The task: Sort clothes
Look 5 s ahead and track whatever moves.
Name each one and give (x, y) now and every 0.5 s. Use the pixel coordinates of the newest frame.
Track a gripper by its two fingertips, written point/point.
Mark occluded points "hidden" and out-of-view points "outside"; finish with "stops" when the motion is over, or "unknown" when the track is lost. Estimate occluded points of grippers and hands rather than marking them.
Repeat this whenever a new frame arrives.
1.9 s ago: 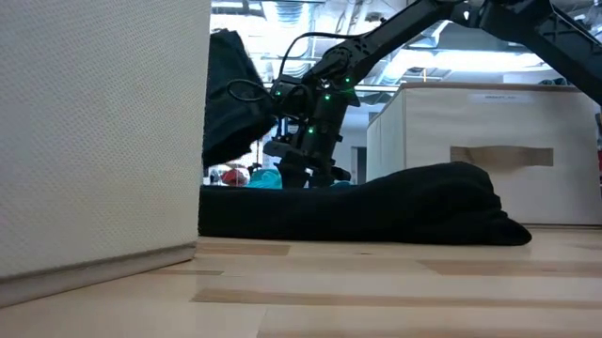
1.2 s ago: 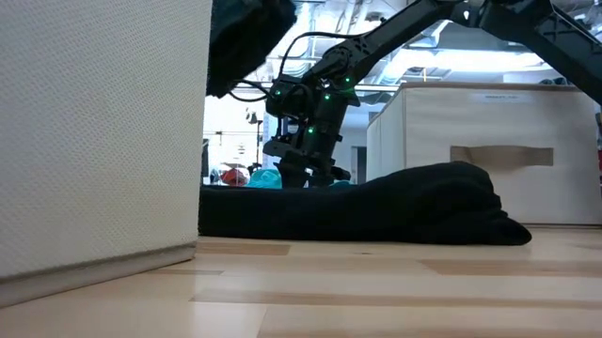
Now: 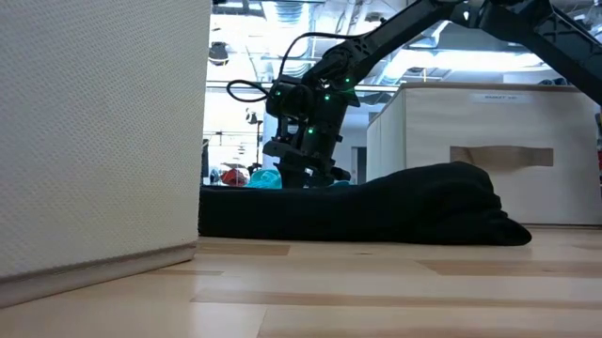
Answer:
cream fabric basket: (100, 139) (100, 139) (100, 139) (102, 139) (103, 140) (97, 136) (86, 130) (89, 129) (106, 135) (115, 140) (113, 137)

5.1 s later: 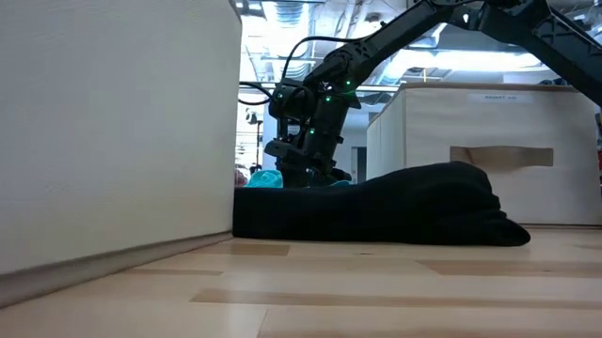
turquoise shorts: (293, 195) (293, 195) (293, 195) (293, 195) (293, 195) (293, 195) (294, 195) (298, 192) (304, 177) (309, 135) (344, 93)
robot's left gripper: outside outside outside outside outside outside outside outside outside outside (255, 7)/(259, 1)
robot's right gripper: (290, 215)/(310, 221) (290, 215)/(310, 221) (290, 215)/(310, 221) (286, 214)/(307, 220) (286, 213)/(306, 220) (287, 214)/(307, 220) (287, 214)/(308, 220) (299, 218)/(301, 218) (294, 159)/(294, 159) (310, 36)/(310, 36) outside

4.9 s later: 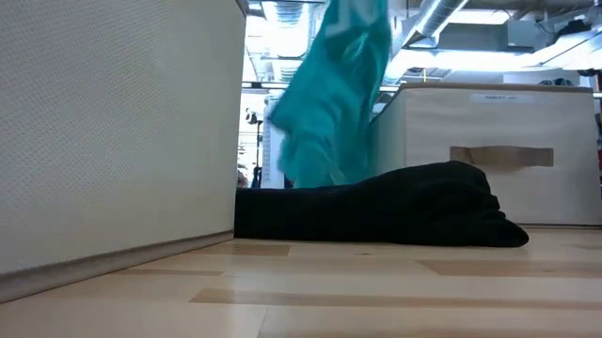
turquoise shorts: (335, 96) (381, 83) (393, 83) (406, 92) (409, 101) (406, 107) (409, 106) (412, 103) stops
robot's left gripper: outside (273, 55)/(278, 50) (292, 98)/(297, 93) (292, 102)/(297, 98) (293, 102)/(297, 97) (294, 100)/(299, 94) (295, 97)/(300, 91) (295, 92)/(300, 86) stops
robot's right gripper: outside outside outside outside (427, 81)/(427, 81) (439, 163)/(439, 163) (449, 172)/(449, 172) (468, 154)/(468, 154) (455, 137)/(464, 139) (402, 82)/(417, 96) (369, 121)/(387, 133)

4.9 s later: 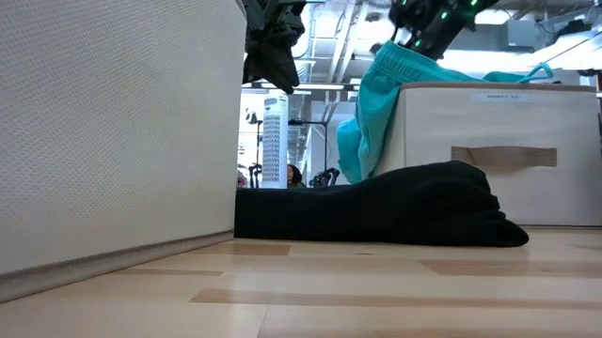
turquoise shorts: (412, 103) (416, 101) (433, 85) (447, 90) (458, 107) (465, 122) stops
robot's left gripper: (296, 90)/(301, 84) (296, 90)/(300, 84) (296, 90)/(300, 84) (296, 90)/(301, 84) (296, 90)/(301, 84) (296, 90)/(300, 84) (296, 90)/(301, 83) (302, 85)/(306, 78) (318, 118)/(330, 103) (303, 187)/(320, 174) (276, 247)/(291, 243)
robot's right gripper: (369, 108)/(386, 121) (371, 117)/(378, 122) (409, 71)/(410, 71) (465, 102)/(465, 103) (446, 161)/(446, 161) (437, 192)/(438, 192) (425, 156)/(434, 157) (427, 74)/(441, 85) (415, 39)/(427, 55) (410, 37)/(421, 52) (410, 37)/(420, 52)

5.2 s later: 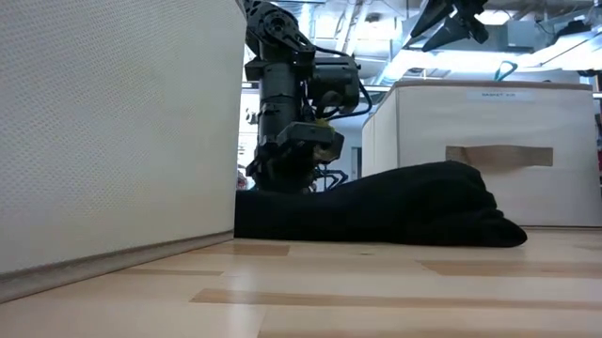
black garment: (347, 208) (334, 201) (322, 113) hidden hidden hidden hidden hidden hidden hidden hidden
robot's left gripper: (276, 247)/(285, 246) (295, 165)/(295, 165) outside outside outside outside outside outside (47, 117)/(38, 97) outside outside
robot's right gripper: (409, 37)/(420, 52) (409, 38)/(421, 53) (409, 38)/(421, 53) (409, 38)/(421, 53) (409, 38)/(421, 53) (409, 38)/(421, 53) (409, 39)/(421, 53) (410, 39)/(421, 53) (410, 39)/(421, 53) (410, 39)/(421, 54) (401, 13)/(406, 31)

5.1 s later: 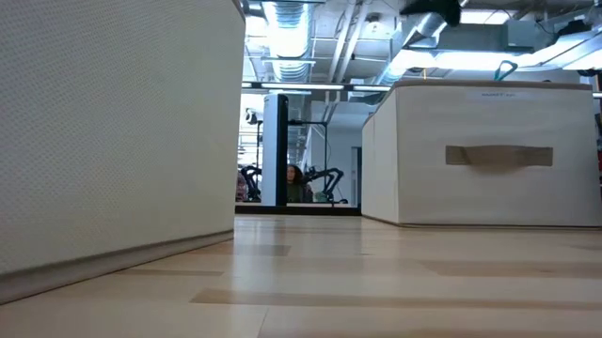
robot's left gripper: outside outside outside (124, 9)/(124, 9) (124, 20)/(124, 20) (134, 24)/(134, 24) (138, 36)/(138, 36) (142, 49)/(142, 49) (150, 58)/(150, 58) (153, 77)/(153, 77) (153, 77)/(153, 77)
robot's right gripper: outside/(399, 13) outside outside outside (495, 45)/(495, 45) (497, 50)/(497, 50) (512, 52)/(512, 52) (511, 66)/(511, 66) stops

